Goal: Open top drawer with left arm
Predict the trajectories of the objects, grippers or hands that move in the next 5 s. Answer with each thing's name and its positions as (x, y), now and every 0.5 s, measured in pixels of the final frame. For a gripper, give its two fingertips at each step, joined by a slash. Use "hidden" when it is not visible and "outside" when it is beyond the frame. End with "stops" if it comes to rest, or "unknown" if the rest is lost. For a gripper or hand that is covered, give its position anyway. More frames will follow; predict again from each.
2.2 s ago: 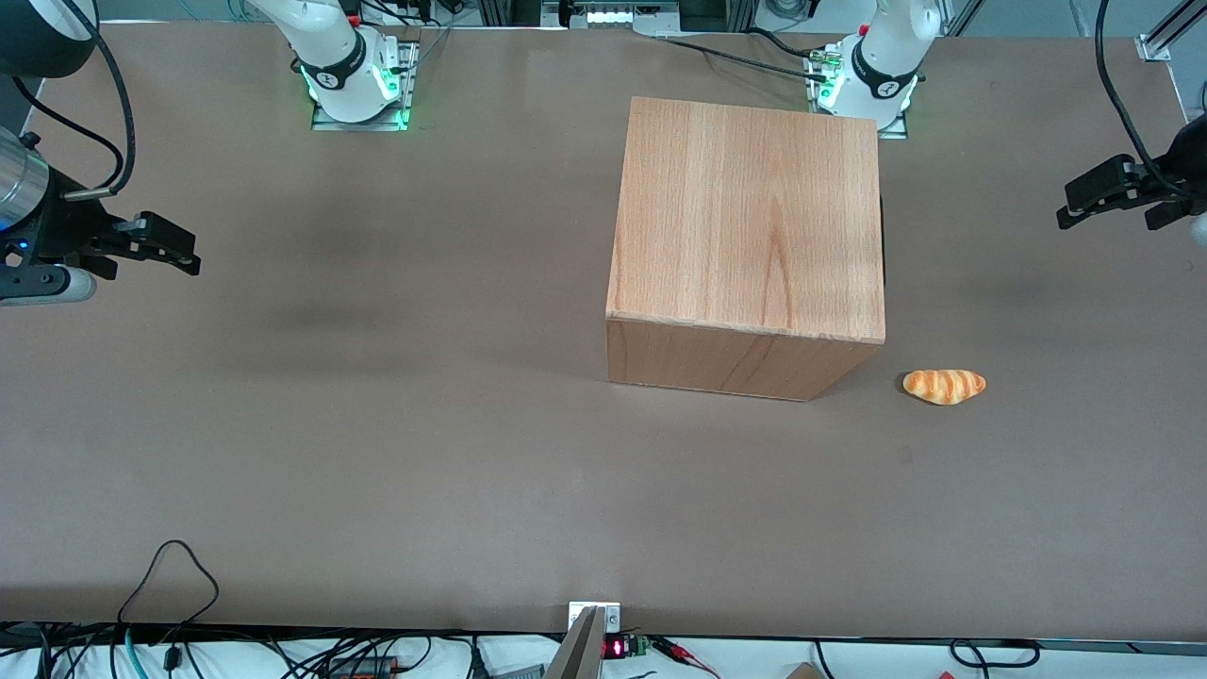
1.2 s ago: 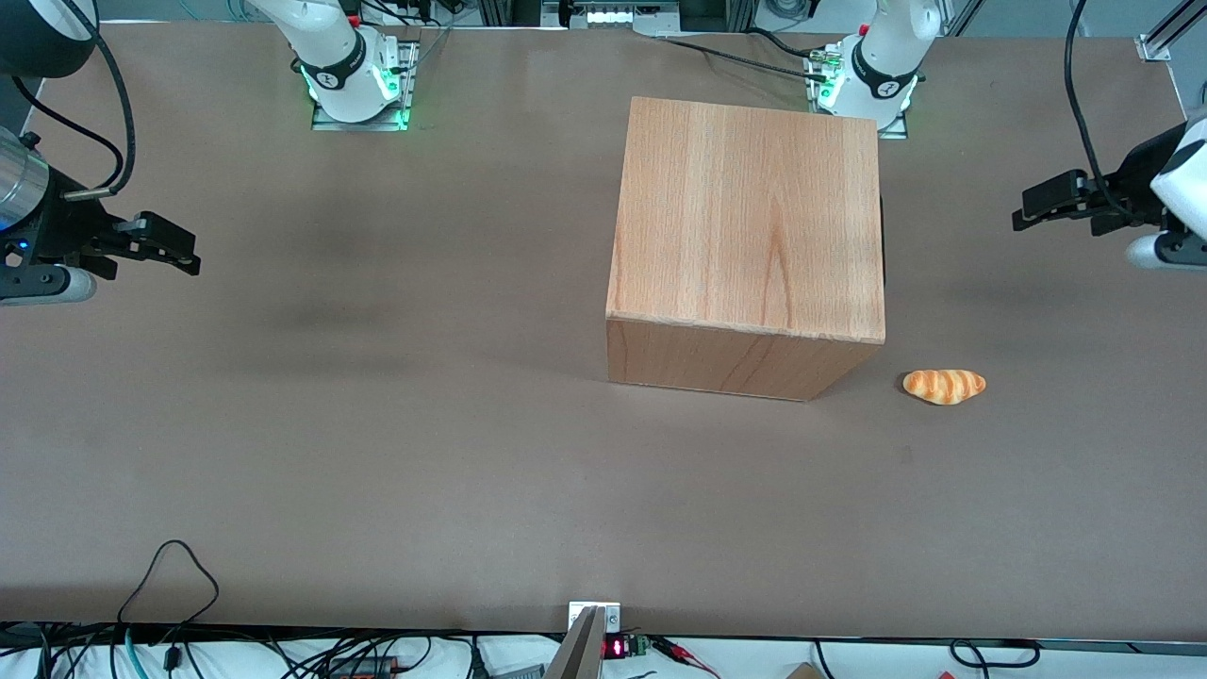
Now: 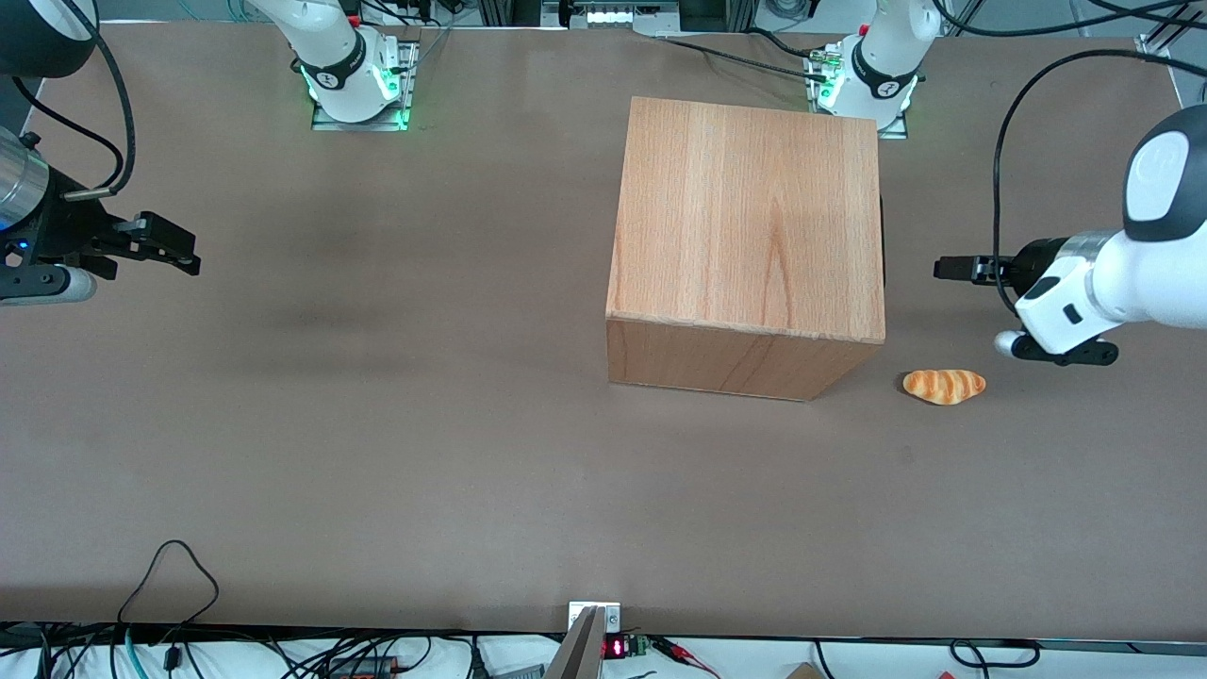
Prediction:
wooden top drawer with black handle: (775, 253) (775, 253) (775, 253) (775, 253) (777, 253) (798, 254) (820, 255) (842, 257) (879, 259) (912, 262) (928, 262)
right gripper: (941, 262)/(933, 272) (932, 259)/(926, 267) (910, 251)/(905, 259) (890, 247)/(885, 254) (884, 248)/(880, 253) (906, 256)/(903, 260) (929, 264)/(925, 267) (952, 272)/(948, 274) (991, 276)/(988, 279) (1025, 280)/(1021, 284) (1043, 284)/(1039, 288)

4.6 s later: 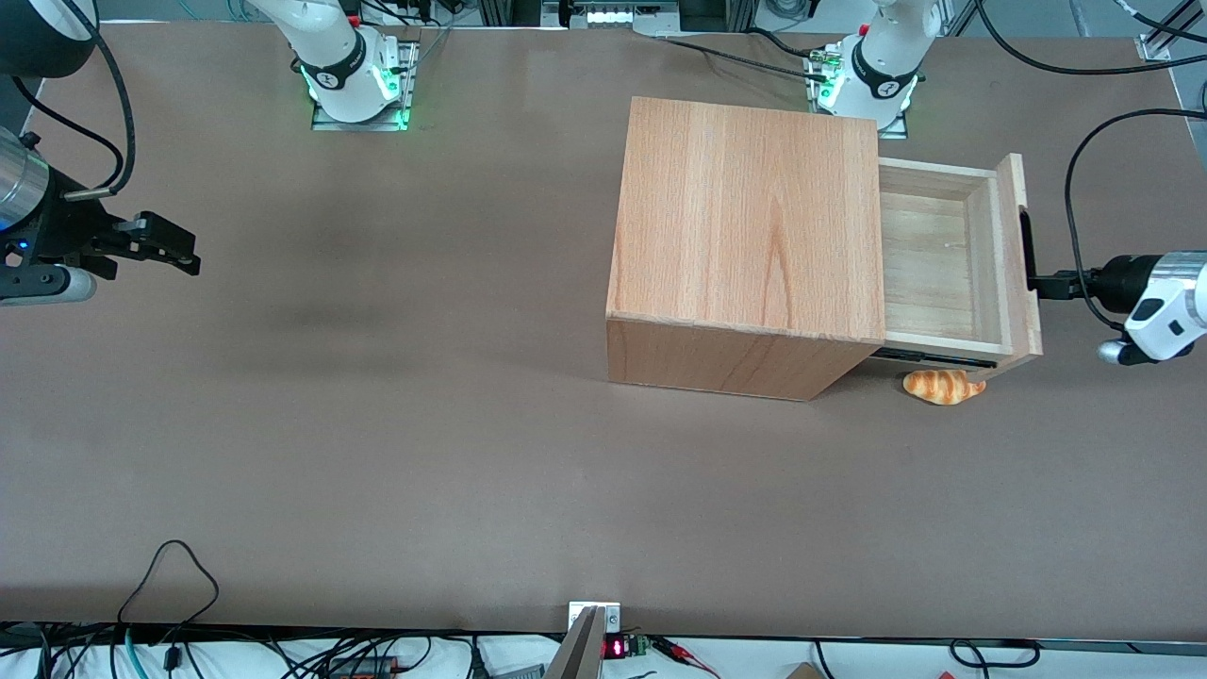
right gripper: (1032, 281)/(1028, 285) (1046, 285)/(1042, 288) (1051, 288)/(1047, 292) (1057, 291)/(1053, 296) (1064, 292)/(1059, 299) (1064, 281)/(1057, 292) (1065, 270)/(1055, 286) (1060, 257)/(1050, 278) (1049, 242)/(1042, 268) (1047, 228)/(1041, 260) (1055, 214)/(1049, 248)

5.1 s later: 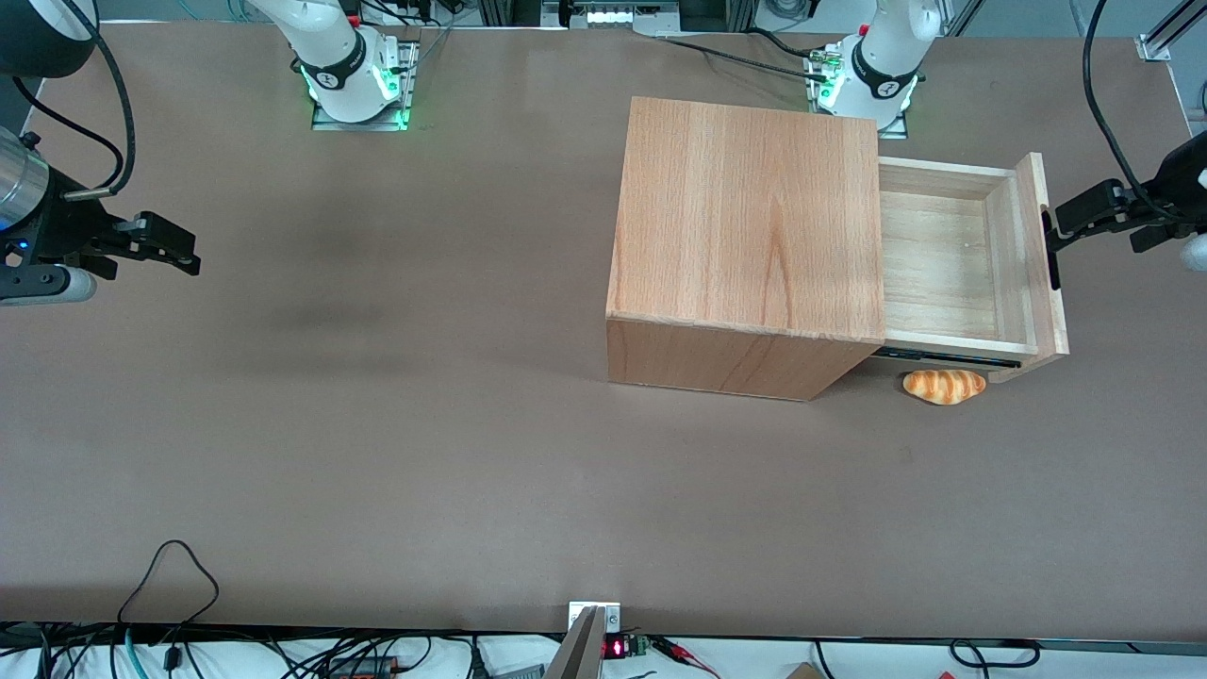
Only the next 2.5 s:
right gripper: (1054, 209)/(1049, 243) (1060, 208)/(1052, 242) (1062, 208)/(1054, 241) (1057, 201)/(1050, 235) (1052, 195)/(1045, 227) (1047, 188)/(1040, 220)

